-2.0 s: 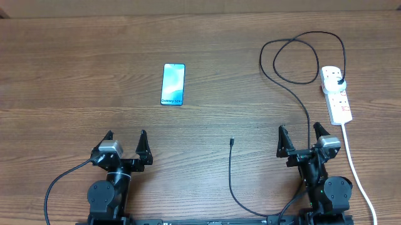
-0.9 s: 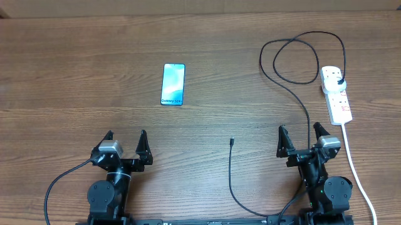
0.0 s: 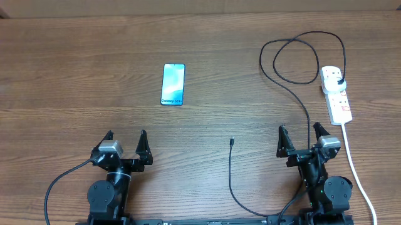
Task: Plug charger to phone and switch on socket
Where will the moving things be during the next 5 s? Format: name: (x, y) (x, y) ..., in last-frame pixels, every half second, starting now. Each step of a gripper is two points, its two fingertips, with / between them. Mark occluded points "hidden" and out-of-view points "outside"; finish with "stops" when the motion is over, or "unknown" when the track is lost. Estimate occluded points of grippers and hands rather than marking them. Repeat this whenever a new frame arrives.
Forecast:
robot's left gripper: (112, 133)/(144, 132) (112, 133)/(144, 132) (112, 133)/(144, 132) (112, 133)/(144, 132) (112, 133)/(144, 132) (112, 133)/(144, 132) (113, 132)/(145, 132) (114, 127)/(148, 133) (121, 103)/(155, 106) (142, 73)/(159, 70) (176, 89)/(176, 89)

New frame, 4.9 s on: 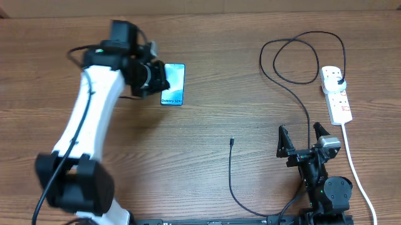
Galaxy phone with blue screen: (173, 84) (173, 84) (173, 84) (177, 95) (177, 114) (177, 114) (177, 114) (177, 114) (177, 114) (185, 116) (192, 117)
robot's left gripper: (170, 87)/(170, 87) (161, 92)/(189, 90) (162, 88)/(188, 88) (166, 104)/(188, 105) (164, 122)/(192, 122) (164, 108)/(191, 106) (164, 108)/(191, 108) (165, 111)/(192, 112) (165, 113)/(192, 114) (168, 114)/(189, 114) (184, 117)/(205, 117)
robot's right gripper: (282, 128)/(314, 124) (282, 128)/(314, 124) (282, 128)/(314, 124) (282, 128)/(314, 124) (282, 128)/(314, 124) (282, 128)/(314, 124) (282, 128)/(314, 124) (276, 132)/(306, 127) (305, 123)/(344, 121) (274, 122)/(304, 117) (248, 120)/(271, 125)

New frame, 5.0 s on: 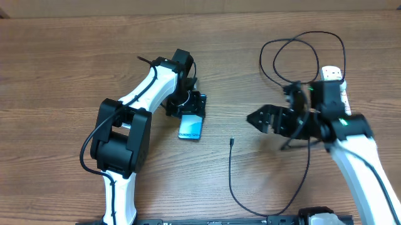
Galaxy phone with blue screen: (192, 117) (199, 119) (206, 120) (212, 119) (214, 113) (209, 99) (203, 89) (201, 83) (202, 81) (205, 79) (208, 80)
robot's left gripper: (184, 117)/(205, 117) (198, 124)/(217, 121) (203, 124)/(220, 118) (205, 123)/(221, 117) (206, 120)/(223, 113) (206, 99)/(208, 94) (207, 82)/(207, 81) (204, 74)/(205, 74) (207, 73)/(207, 73) (212, 76)/(213, 76) (215, 78)/(216, 78)
robot's right gripper: (248, 120)/(271, 125) (210, 128)/(226, 131) (205, 130)/(217, 132) (208, 130)/(212, 130) (214, 128)/(214, 128) (210, 111)/(210, 111) (204, 103)/(204, 103) (199, 98)/(199, 98) (202, 95)/(202, 95) (204, 94)/(204, 94) (208, 95)/(208, 95)

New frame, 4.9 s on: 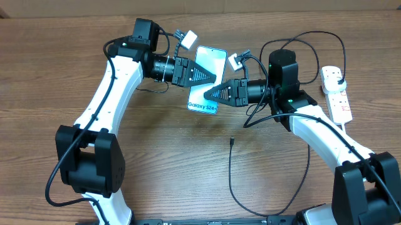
Galaxy phone with blue screen: (207, 80) (209, 80) (198, 87) (188, 94) (180, 100) (180, 99) (180, 98) (181, 95) (181, 94) (180, 95) (174, 95)
robot's left gripper: (215, 78)/(215, 78) (216, 78)/(216, 78) (194, 79)/(195, 79) (174, 95)/(174, 95) (182, 98)/(183, 98) (184, 96)/(184, 96) (183, 96)/(184, 96) (183, 94)/(184, 94) (184, 92)/(184, 92) (183, 93)/(183, 93) (179, 94)/(179, 94)
robot's right gripper: (207, 95)/(207, 95) (208, 95)/(210, 96) (211, 95)/(218, 101) (225, 130)/(244, 139) (230, 145)/(258, 146) (224, 133)/(252, 133) (223, 131)/(251, 131) (223, 131)/(251, 131) (223, 131)/(251, 131) (223, 131)/(251, 131) (226, 130)/(240, 130)

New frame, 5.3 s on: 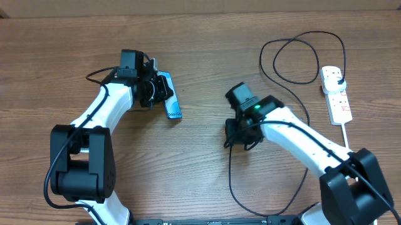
Galaxy phone with blue screen: (169, 95) (169, 95) (169, 95) (169, 95) (169, 95) (169, 95) (170, 95) (172, 93) (176, 89) (179, 82) (173, 83)
black charger cable: (301, 104) (301, 104) (304, 98) (304, 98) (304, 98) (304, 98) (304, 98) (305, 98) (305, 98) (303, 97) (301, 96)
robot's left gripper: (171, 93)/(172, 93) (171, 93)/(171, 93) (171, 93)/(171, 93) (171, 93)/(171, 93) (171, 93)/(171, 93) (171, 93)/(171, 93) (171, 93)/(171, 93) (174, 92)/(174, 92) (180, 88)/(180, 88) (186, 78)/(186, 78) (178, 72)/(179, 72)
robot's right gripper: (232, 140)/(236, 140) (234, 151)/(235, 151) (232, 135)/(240, 134) (234, 134)/(241, 133) (229, 136)/(245, 133) (233, 130)/(239, 130) (234, 129)/(235, 129) (234, 132)/(235, 132) (234, 133)/(234, 133) (219, 138)/(219, 138) (206, 138)/(206, 138)

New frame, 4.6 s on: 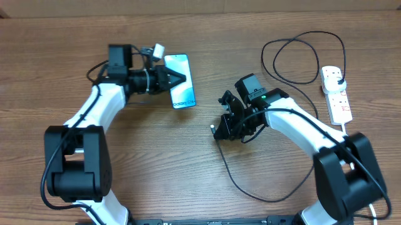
Galaxy phone with blue screen: (180, 81) (172, 83) (162, 86) (139, 96) (139, 95) (139, 94) (138, 92) (138, 92) (138, 92) (138, 89) (135, 80)
robot's left gripper: (183, 78)/(183, 78) (178, 70)/(178, 70) (166, 83)/(166, 83) (144, 93)/(144, 92) (146, 94)/(146, 94) (144, 88)/(144, 87) (143, 89)/(143, 89) (143, 89)/(143, 89) (143, 89)/(143, 89) (143, 89)/(143, 88) (140, 76)/(140, 76)
robot's right gripper: (216, 137)/(216, 137) (205, 140)/(205, 140) (212, 142)/(215, 141) (195, 143)/(213, 136) (200, 138)/(210, 134) (203, 136)/(206, 135) (204, 133)/(210, 131) (201, 133)/(211, 130) (204, 131)/(204, 131) (204, 132)/(204, 132) (199, 127)/(199, 127)

